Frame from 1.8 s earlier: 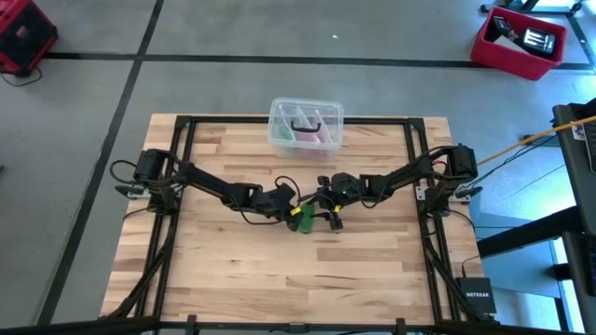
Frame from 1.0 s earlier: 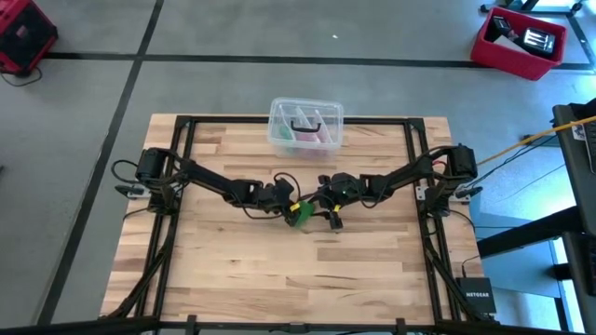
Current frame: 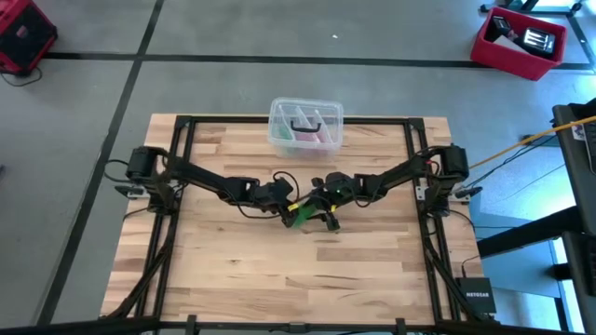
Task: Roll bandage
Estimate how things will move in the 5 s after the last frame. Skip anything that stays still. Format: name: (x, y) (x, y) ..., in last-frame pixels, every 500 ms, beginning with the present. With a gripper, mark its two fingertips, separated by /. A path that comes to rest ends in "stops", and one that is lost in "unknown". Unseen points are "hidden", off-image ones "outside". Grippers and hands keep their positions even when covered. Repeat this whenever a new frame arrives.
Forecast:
robot's left gripper: (294, 207)/(298, 212) (291, 212)/(294, 217) (290, 216)/(294, 222) (294, 220)/(297, 226) (295, 219)/(298, 226) (295, 219)/(299, 226) (291, 222)/(294, 229) (296, 216)/(299, 223) (295, 218)/(297, 224) (293, 219)/(293, 219) (285, 220)/(285, 220)

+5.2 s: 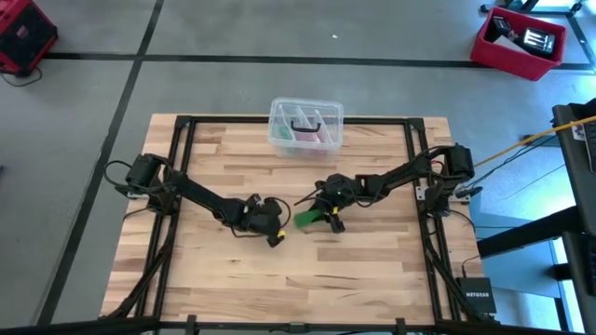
robot's left gripper: (276, 217)/(276, 217) (291, 218)/(292, 220) (291, 214)/(293, 221) (298, 212)/(300, 220) (294, 210)/(296, 217) (300, 206)/(302, 213) (298, 208)/(301, 215) (298, 205)/(302, 211) stops

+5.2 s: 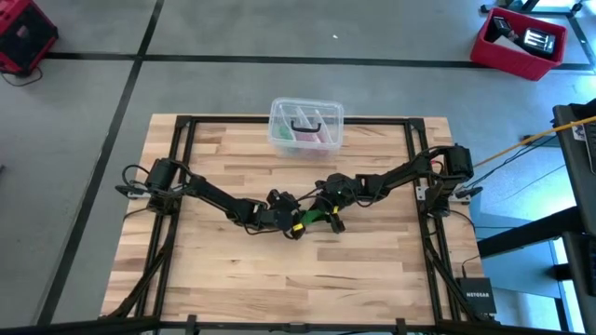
green bandage: (310, 218) (310, 218) (310, 218) (314, 220) (316, 215) (317, 207) stops
clear plastic wrapper: hidden (388, 332) (337, 266) stops
robot's right gripper: (313, 221)/(309, 211) (313, 221)/(309, 211) (313, 221)/(309, 211) (308, 220)/(305, 210) (329, 234)/(325, 227) (319, 211)/(319, 201) (319, 208)/(318, 196) (332, 211)/(330, 195) (333, 215)/(334, 199) (330, 215)/(330, 200) (330, 209)/(330, 207)

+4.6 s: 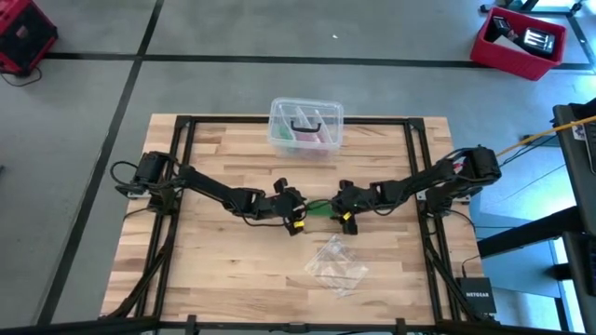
robot's left gripper: (306, 200)/(308, 208) (306, 201)/(308, 209) (307, 204)/(309, 210) (308, 206)/(310, 212) (308, 209)/(308, 210) (309, 212)/(309, 212) (309, 212)/(309, 212) (309, 212)/(309, 212) (308, 212)/(308, 212) (308, 212)/(309, 212) (311, 218)/(310, 226)
robot's right gripper: (332, 218)/(331, 205) (331, 207)/(331, 205) (328, 207)/(327, 204) (327, 211)/(327, 209) (328, 216)/(328, 211) (339, 224)/(338, 215) (326, 214)/(326, 206) (322, 218)/(322, 209) (322, 215)/(322, 214) (325, 216)/(325, 216) (326, 217)/(326, 217)

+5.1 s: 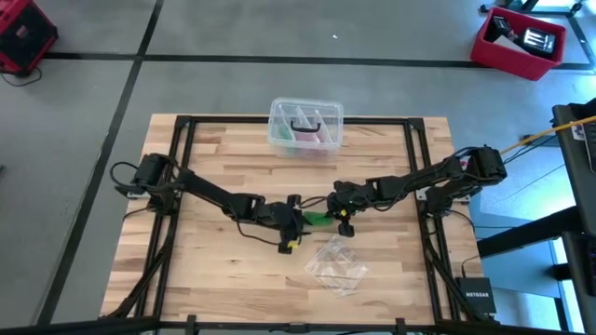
robot's left gripper: (311, 223)/(310, 231) (310, 214)/(309, 222) (310, 215)/(309, 221) (307, 212)/(307, 218) stops
robot's right gripper: (326, 216)/(326, 216) (326, 216)/(326, 216) (326, 215)/(326, 215) (331, 218)/(331, 218) (336, 206)/(336, 206) (337, 199)/(337, 198) (332, 202)/(333, 198) (343, 208)/(343, 198) (331, 218)/(331, 206) (330, 216)/(330, 210) (332, 216)/(332, 216)

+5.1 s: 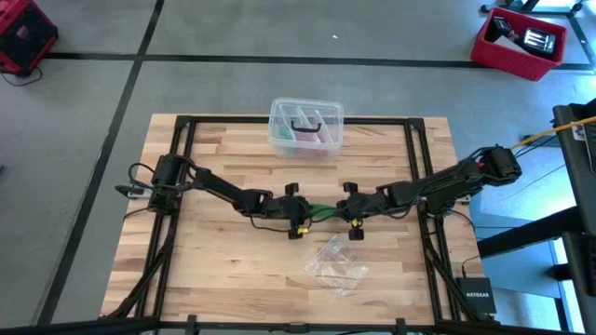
green bandage: (322, 211) (333, 210) stops
robot's left gripper: (308, 207)/(308, 214) (306, 206)/(307, 213) (310, 206)/(310, 213) (330, 201)/(329, 208) (326, 202)/(325, 209) (327, 202)/(326, 208) (327, 203)/(327, 209) (328, 203)/(327, 210) (328, 203)/(327, 210) (328, 205)/(327, 212) (328, 210)/(327, 217)
robot's right gripper: (335, 217)/(335, 217) (341, 214)/(341, 214) (343, 215)/(343, 214) (340, 214)/(340, 213) (345, 217)/(345, 216) (344, 214)/(344, 213) (353, 208)/(354, 200) (347, 210)/(348, 203) (349, 203)/(349, 203) (355, 197)/(355, 197) (349, 203)/(350, 197)

